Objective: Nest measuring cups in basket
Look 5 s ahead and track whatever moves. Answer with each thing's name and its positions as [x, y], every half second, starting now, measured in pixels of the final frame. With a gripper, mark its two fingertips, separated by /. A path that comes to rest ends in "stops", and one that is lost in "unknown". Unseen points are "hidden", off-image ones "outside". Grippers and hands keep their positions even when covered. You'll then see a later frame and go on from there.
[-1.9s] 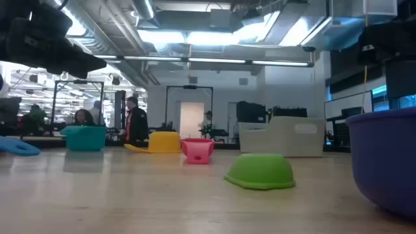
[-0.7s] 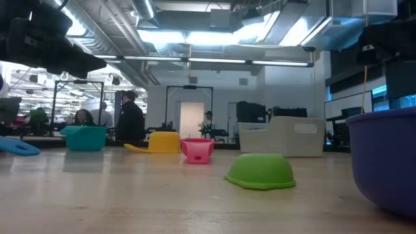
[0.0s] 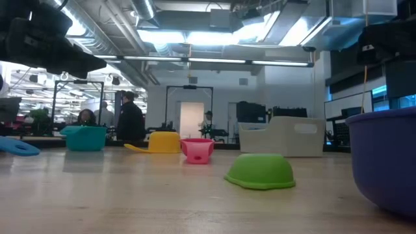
robot's left gripper: [106, 65]/[105, 65] [106, 65]/[105, 64] [110, 68]/[105, 64] [113, 69]/[105, 64] [116, 63]/[115, 55] [120, 49]/[125, 40] [136, 42]/[143, 35] [107, 84]/[115, 82] [87, 108]/[95, 109] [81, 124]/[86, 127] [76, 133]/[81, 136]

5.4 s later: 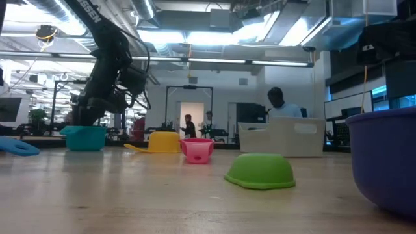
teal measuring cup: [84, 138] [83, 138] [94, 127] [125, 98] [160, 76] [204, 74] [239, 82] [248, 86] stops
robot's left gripper: [77, 134]/[80, 136] [79, 134]/[79, 134] [79, 128]/[79, 128] [113, 98]/[113, 98] [155, 71]/[155, 71] [197, 78]/[197, 78] [235, 90]/[235, 90] [238, 90]/[238, 90] stops
robot's right gripper: [366, 30]/[364, 31] [366, 30]/[364, 31] [366, 29]/[364, 30] [366, 21]/[364, 22] [365, 21]/[363, 22] [365, 22]/[363, 23] [365, 21]/[363, 22] [343, 19]/[338, 26] [336, 7]/[336, 21] outside/[325, 7] [308, 13]/[309, 29]

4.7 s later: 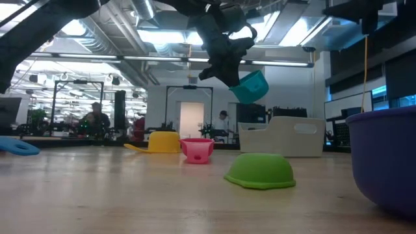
teal measuring cup: [250, 86] [250, 86] [250, 86] [255, 84] [257, 83] [257, 82] [257, 81] [255, 79] [259, 82] [270, 70] [270, 84]
robot's left gripper: [238, 90]/[238, 90] [238, 90]/[238, 90] [238, 90]/[239, 90] [242, 88]/[243, 88] [245, 86]/[246, 86] [245, 86]/[246, 86] [245, 86]/[246, 86] [243, 88]/[248, 84] [219, 68]/[222, 65] [189, 51]/[191, 48] [167, 74]/[169, 69]
robot's right gripper: outside/[320, 13] [297, 31]/[300, 45] [284, 53]/[287, 68] [270, 66]/[275, 79] [264, 74]/[267, 85] [265, 79]/[266, 81] [266, 80]/[266, 80] [267, 82]/[267, 82] [272, 80]/[272, 81] [286, 66]/[286, 66] [286, 75]/[286, 75]

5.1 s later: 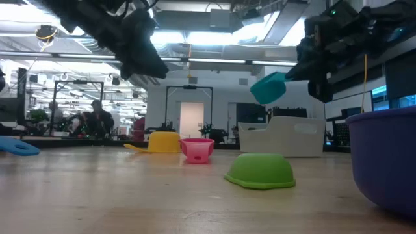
teal measuring cup: [270, 88] [268, 102] [267, 115] [266, 121] [266, 122] [267, 126] [267, 126] [269, 128] [270, 129] [270, 129] hidden
robot's left gripper: [167, 76]/[169, 71] [172, 69]/[173, 64] stops
robot's right gripper: [286, 80]/[286, 80] [283, 102]/[283, 102] [281, 114]/[281, 115] [281, 116]/[281, 117] [281, 117]/[281, 117] [281, 116]/[282, 118] [282, 117]/[283, 120] stops

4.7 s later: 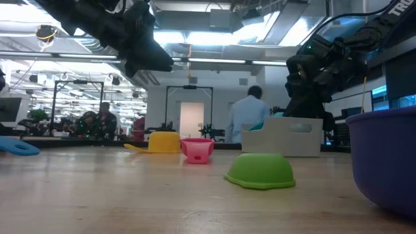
robot's left gripper: [172, 69]/[174, 64] [172, 69]/[174, 64] [172, 69]/[174, 64] [172, 69]/[174, 64] [172, 69]/[174, 64] [172, 69]/[174, 64] [174, 67]/[176, 61] [174, 67]/[178, 58] [179, 47]/[184, 39] [135, 89]/[142, 85] [128, 124]/[135, 123]
robot's right gripper: [284, 117]/[285, 119] [284, 120]/[286, 123] [285, 119]/[286, 122] [283, 116]/[288, 126] [281, 107]/[284, 117] [283, 56]/[281, 68] [289, 41]/[284, 54] stops

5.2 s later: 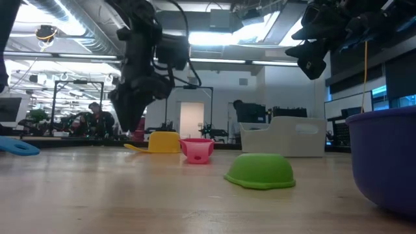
yellow measuring cup: [159, 143] [159, 143] [159, 143] [159, 143] [159, 143] [159, 143] [159, 143] [160, 143] [163, 142] [176, 125] [202, 85]
robot's left gripper: [126, 132]/[132, 132] [126, 135]/[132, 136] [128, 134]/[137, 136] [128, 137]/[137, 138] [131, 148]/[139, 150] [132, 151]/[140, 153] [132, 151]/[140, 153] [133, 151]/[139, 153] [134, 151]/[139, 153] [145, 147]/[150, 148] [183, 113]/[189, 110]

